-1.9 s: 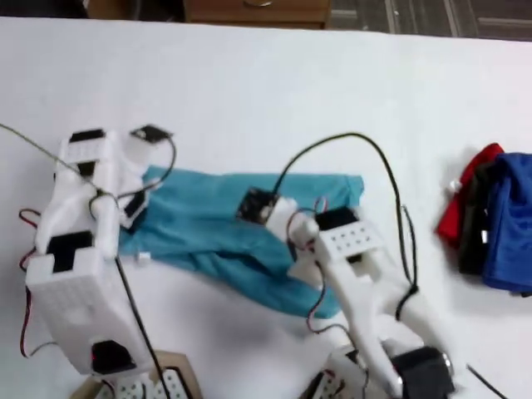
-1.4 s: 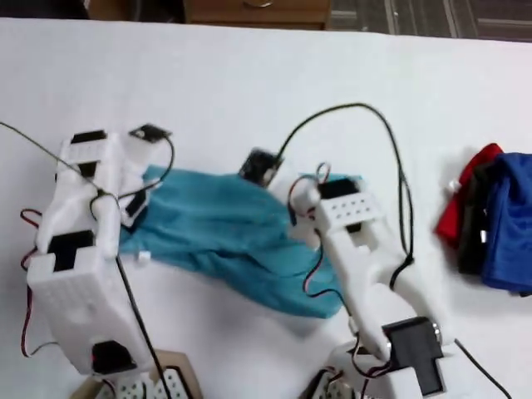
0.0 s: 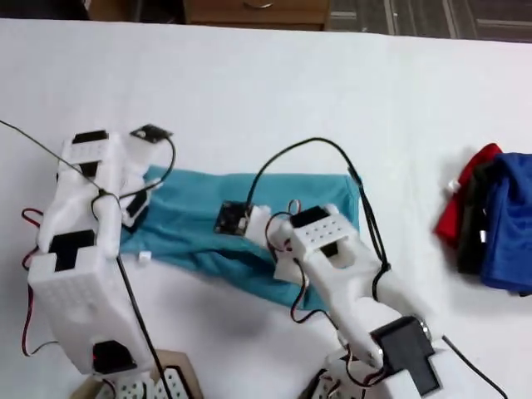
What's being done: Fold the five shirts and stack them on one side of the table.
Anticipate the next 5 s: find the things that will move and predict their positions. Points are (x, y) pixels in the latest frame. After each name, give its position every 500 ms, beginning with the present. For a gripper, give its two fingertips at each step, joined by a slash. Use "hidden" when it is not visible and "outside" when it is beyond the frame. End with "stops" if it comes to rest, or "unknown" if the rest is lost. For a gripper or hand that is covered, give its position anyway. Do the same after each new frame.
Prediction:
teal shirt: (251, 234) (251, 234) (251, 234) (251, 234) (251, 234) (249, 229) (246, 222) (242, 217) (239, 213) stops
right gripper: (283, 277)/(293, 268) (279, 262)/(288, 254) (278, 236)/(288, 228) (278, 236)/(290, 225) (278, 297)/(287, 278) (278, 291)/(286, 276) (277, 265)/(285, 257) (282, 234)/(290, 228) (287, 216)/(296, 209) (286, 251)/(295, 237) (286, 220)/(295, 210)

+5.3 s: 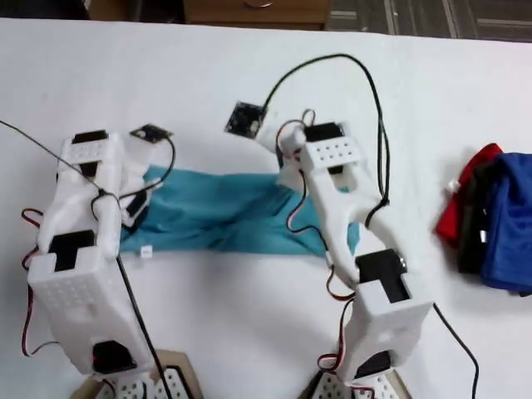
teal shirt: (239, 212) (239, 212) (237, 212) (234, 212) (232, 211) (232, 211) (232, 210) (229, 209) (188, 205) (218, 206) (248, 205)
left gripper: (131, 232)/(123, 227) (131, 232)/(123, 227) (131, 232)/(123, 227) (125, 228)/(112, 223) (115, 223)/(93, 218) (120, 221)/(93, 214) (129, 215)/(101, 209) (116, 215)/(106, 211) (78, 193)/(68, 191) (179, 177)/(169, 172) (289, 191)/(280, 183)
right gripper: (286, 191)/(294, 185) (281, 211)/(294, 198) (265, 207)/(277, 196) (277, 212)/(291, 201) (310, 236)/(330, 221) (309, 243)/(328, 226) (309, 243)/(328, 226) (309, 242)/(328, 225) (322, 242)/(341, 225) (379, 249)/(399, 235) (408, 287)/(428, 273)

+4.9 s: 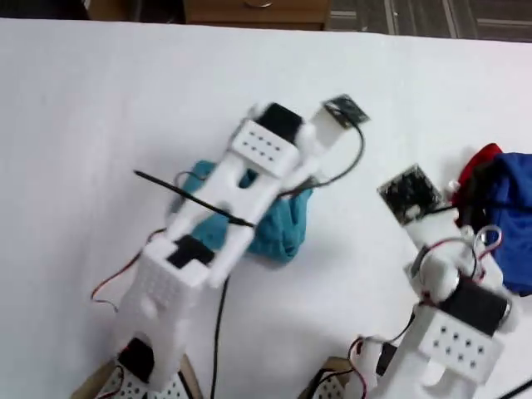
teal shirt: (247, 205) (253, 206) (258, 206) (258, 207) (258, 207) (259, 207) (260, 208) (261, 208) stops
left gripper: (285, 188)/(277, 181) (306, 203)/(293, 188) (302, 209)/(286, 189) (216, 187)/(199, 178) (194, 207)/(185, 202) (190, 203)/(181, 197) (193, 192)/(183, 186) (210, 198)/(201, 193) (200, 194)/(191, 188) (200, 194)/(191, 188) (195, 192)/(186, 186)
right gripper: (410, 284)/(430, 271) (403, 297)/(423, 283) (393, 301)/(412, 288) (359, 263)/(378, 250) (296, 204)/(316, 190) (282, 212)/(302, 197) (290, 211)/(308, 197) (284, 212)/(303, 198) (285, 238)/(305, 223) (277, 204)/(297, 191) (285, 228)/(305, 213)

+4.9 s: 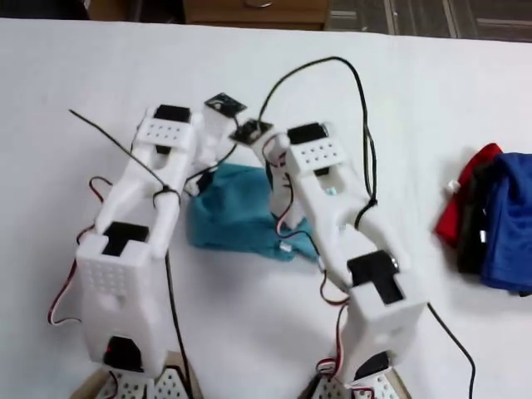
teal shirt: (263, 210) (265, 213) (265, 212) (263, 209) (263, 209) (263, 209) (263, 209) (263, 209) (261, 211) (262, 212) (288, 189)
left gripper: (200, 194)/(191, 188) (175, 186)/(165, 180) (93, 196)/(84, 191) (67, 207)/(57, 203) (66, 208)/(56, 204) (61, 212)/(52, 208) (48, 218)/(38, 214) (48, 218)/(38, 214) (48, 218)/(38, 214) (48, 218)/(38, 214) (59, 212)/(49, 208)
right gripper: (283, 224)/(303, 209) (294, 244)/(313, 229) (257, 206)/(275, 191) (233, 182)/(252, 167) (244, 183)/(257, 158) (251, 182)/(256, 150) (255, 188)/(258, 155) (256, 196)/(257, 166) (256, 205)/(257, 184) (258, 207)/(260, 194) (288, 175)/(293, 167)

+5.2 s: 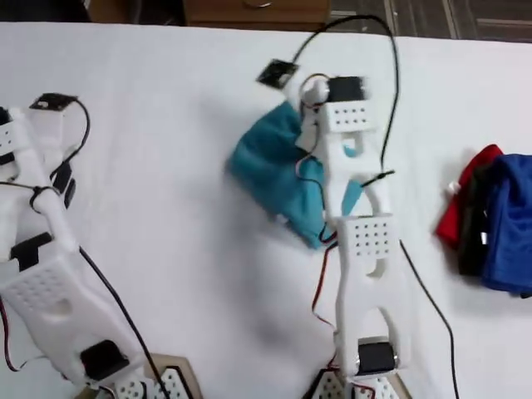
teal shirt: (304, 173) (366, 148) (443, 169) (506, 189) (514, 201) (522, 213) (522, 214) (519, 216) (514, 221) stops
left gripper: (66, 208)/(56, 204) (80, 201)/(70, 197) (83, 200)/(74, 196) (87, 200)/(77, 196) (91, 206)/(81, 202) (94, 213)/(84, 208) (106, 209)/(96, 204) (98, 204)/(88, 199) (61, 182)/(51, 175) outside outside
right gripper: (307, 155)/(314, 148) (358, 139)/(367, 131) (450, 169)/(458, 162) (524, 196)/(530, 190) (528, 213)/(530, 207) (530, 230)/(530, 224) (530, 230)/(530, 218) (527, 210)/(530, 195) (477, 171)/(499, 157) (344, 213)/(368, 196) (342, 262)/(367, 243)

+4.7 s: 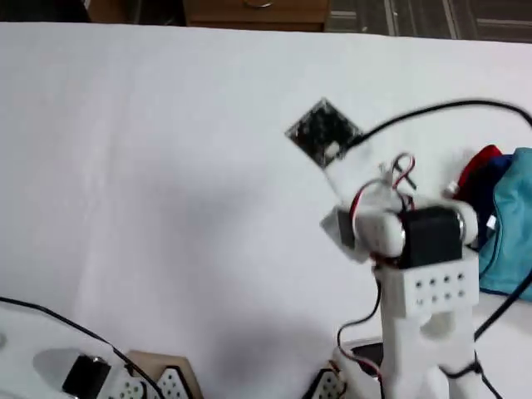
white shirt: hidden hidden hidden (177, 219) (176, 219) (174, 219) (171, 207) (168, 197) (165, 211) (162, 225) (164, 224)
left gripper: outside outside outside (166, 239)/(131, 230) (90, 238)/(66, 232) outside outside (50, 282)/(29, 275) (66, 273)/(44, 266) (83, 263)/(60, 258) (80, 266)/(57, 260)
right gripper: (341, 249)/(366, 231) (343, 271)/(367, 251) (349, 263)/(373, 244) (356, 255)/(379, 236) (290, 261)/(308, 239) (209, 272)/(218, 248) (194, 230)/(202, 213) (187, 187)/(195, 177) (184, 215)/(193, 199) (181, 242)/(191, 220) (218, 230)/(228, 214)

